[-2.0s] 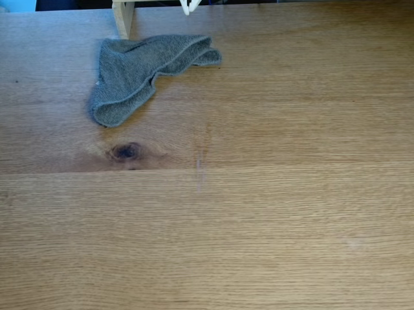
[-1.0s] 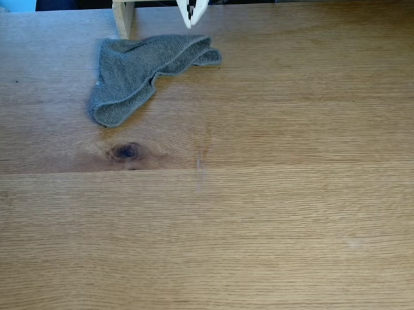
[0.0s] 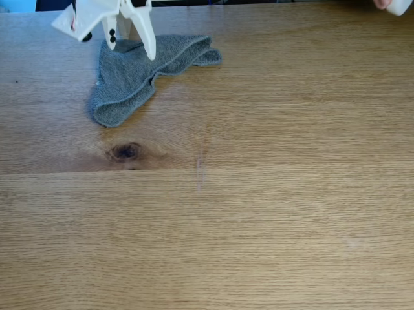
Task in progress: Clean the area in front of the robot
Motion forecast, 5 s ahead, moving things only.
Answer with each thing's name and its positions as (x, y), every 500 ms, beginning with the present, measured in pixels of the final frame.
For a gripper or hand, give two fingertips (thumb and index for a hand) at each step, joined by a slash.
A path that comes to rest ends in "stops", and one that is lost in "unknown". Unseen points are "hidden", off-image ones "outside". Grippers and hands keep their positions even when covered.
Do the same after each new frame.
grey cloth: (142, 72) (142, 73) (140, 72) (148, 51) (214, 26) (230, 88) (231, 130) (223, 155) (213, 133) (228, 126) (227, 164)
white robot gripper: (112, 49)/(152, 59) (112, 65)/(157, 76) (115, 66)/(136, 73) (124, 42)/(134, 45) outside (205, 95)/(217, 93) (204, 141)/(216, 139) (188, 162)/(201, 160) (182, 134)/(194, 135) (199, 132)/(212, 131) (195, 173)/(211, 171)
human hand: (386, 4)/(380, 8) (366, 29)/(359, 37) (373, 25)/(365, 34) outside outside outside outside outside outside outside outside

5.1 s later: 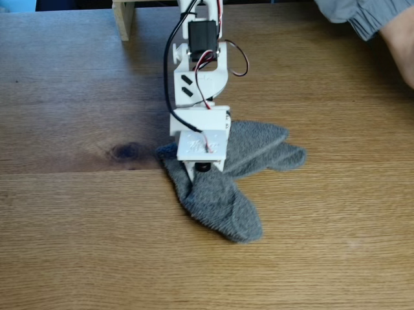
grey cloth: (226, 173) (229, 141) (246, 113) (228, 161) (198, 161) (159, 107) (120, 58) (113, 58) (116, 71) (118, 85) (118, 85)
white robot gripper: (193, 183)/(210, 180) (202, 142)/(215, 142) (223, 114)/(235, 114) (202, 156)/(215, 157) (170, 157)/(182, 160) (132, 102)/(143, 106) (97, 48)/(107, 52) (110, 41)/(119, 44) (154, 38)/(161, 38) (199, 36)/(204, 32) (188, 21)/(193, 18)

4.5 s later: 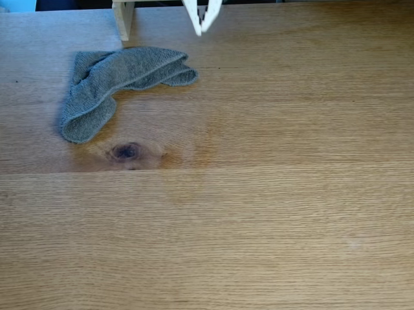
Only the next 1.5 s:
white robot gripper: (199, 36)/(204, 32) (188, 21)/(193, 18) (185, 14)/(189, 11) (192, 16)/(197, 13)

